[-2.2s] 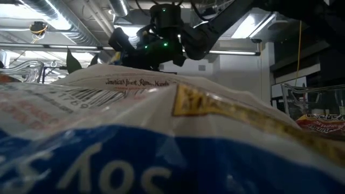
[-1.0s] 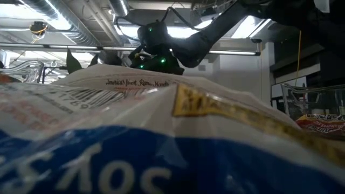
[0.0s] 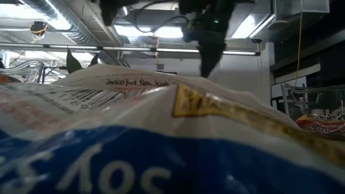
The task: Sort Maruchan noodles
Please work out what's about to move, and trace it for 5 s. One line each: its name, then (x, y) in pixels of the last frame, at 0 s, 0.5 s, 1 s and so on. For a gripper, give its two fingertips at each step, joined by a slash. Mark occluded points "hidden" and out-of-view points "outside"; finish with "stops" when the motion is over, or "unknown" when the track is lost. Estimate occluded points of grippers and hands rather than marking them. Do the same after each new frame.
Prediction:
white-backed ramen packet: hidden hidden hidden hidden hidden hidden hidden hidden hidden (205, 86) (157, 56)
left gripper: (109, 25)/(105, 24) (176, 66)/(169, 69) (184, 93)/(176, 94) (180, 113)/(171, 112) (186, 119)/(178, 117) (186, 121)/(178, 119) (186, 121)/(178, 119) (186, 121)/(178, 119) (179, 108)/(171, 107) (137, 68)/(132, 68) outside
right gripper: (205, 78)/(202, 75) (235, 110)/(229, 107) (232, 103)/(228, 100) (224, 95)/(221, 92) (226, 117)/(221, 114) (218, 97)/(211, 92) (220, 99)/(205, 92) (221, 114)/(208, 108) (215, 105)/(208, 101) (197, 76)/(193, 72) (157, 47)/(160, 43)

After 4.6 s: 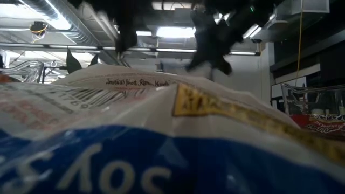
blue soy sauce ramen packet: (156, 137) (156, 137) (156, 137) (156, 137) (156, 137) (156, 137) (156, 137) (156, 137) (156, 137) (144, 131) (123, 119)
white-backed ramen packet: (201, 80) (147, 50) hidden hidden (148, 80) hidden hidden hidden hidden hidden hidden
left gripper: (122, 58)/(118, 57) outside outside outside outside outside outside outside (111, 41)/(105, 39) (113, 62)/(106, 60) (117, 97)/(108, 95)
right gripper: (190, 71)/(186, 67) (149, 40)/(153, 37) (137, 89)/(144, 88) (146, 98)/(154, 97) (135, 79)/(128, 77) (129, 97)/(122, 94) (137, 105)/(132, 103) (162, 47)/(159, 45) outside outside outside

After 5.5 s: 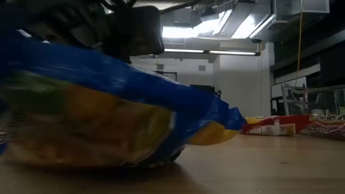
blue soy sauce ramen packet: (102, 108) (120, 113) (137, 119) (151, 123) (151, 126) (152, 129) (156, 127) (147, 104) (133, 76) (120, 48) (116, 53)
left gripper: (121, 132)/(111, 129) (122, 130)/(111, 127) (122, 127)/(112, 125) (124, 125)/(114, 123) (127, 124)/(118, 122) (131, 123)/(122, 121) (134, 123)/(125, 121) outside outside outside outside
right gripper: outside outside outside (183, 121)/(152, 84) (186, 140)/(160, 98) (189, 158)/(167, 113) (166, 142)/(165, 109) (151, 109)/(153, 86) (139, 74)/(139, 58) (126, 38)/(125, 30) (122, 45)/(120, 38)

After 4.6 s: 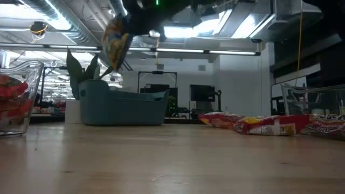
blue soy sauce ramen packet: (117, 42) (116, 55) (115, 69) (114, 82) (120, 91) (126, 100) (128, 102) stops
right gripper: (124, 31)/(122, 25) (122, 48)/(120, 42) (120, 65)/(118, 59) (118, 82)/(115, 75) (129, 83)/(125, 78) (141, 84)/(134, 81) (134, 83)/(127, 80) (121, 81)/(115, 77) (114, 72)/(110, 68) (137, 91)/(133, 89) (115, 97)/(111, 93)

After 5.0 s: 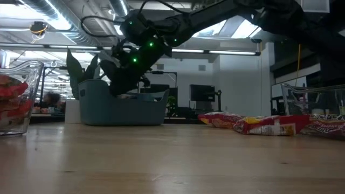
red roast beef Maruchan packet: (271, 125) (271, 125) (271, 125) (271, 125) (271, 125) (271, 125) (271, 125) (266, 113) (254, 83) (242, 53) (290, 47)
right gripper: (115, 97)/(111, 93) (121, 103)/(116, 100) (124, 107)/(119, 104) outside outside outside (265, 117)/(259, 106) (262, 119)/(258, 103) (251, 79)/(250, 68) (240, 39)/(243, 32) (299, 19)/(301, 13)

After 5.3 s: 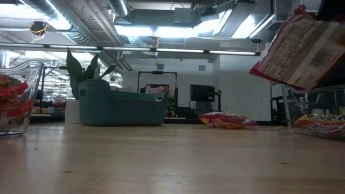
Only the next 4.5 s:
red roast beef Maruchan packet: (304, 51) (319, 105) (313, 116) (307, 128) (304, 134) (308, 132) (312, 130) (312, 130) (294, 77) (274, 41)
left gripper: outside outside outside outside (269, 113)/(262, 111) (268, 126)/(263, 123) (267, 139)/(263, 135) (266, 140)/(263, 136) (232, 70)/(226, 68) (170, 28)/(165, 26)
right gripper: (321, 20)/(323, 15) (315, 4)/(332, 0) outside outside outside outside (327, 111)/(344, 121) (342, 129)/(337, 115) (321, 59)/(309, 48) (294, 13)/(287, 7)

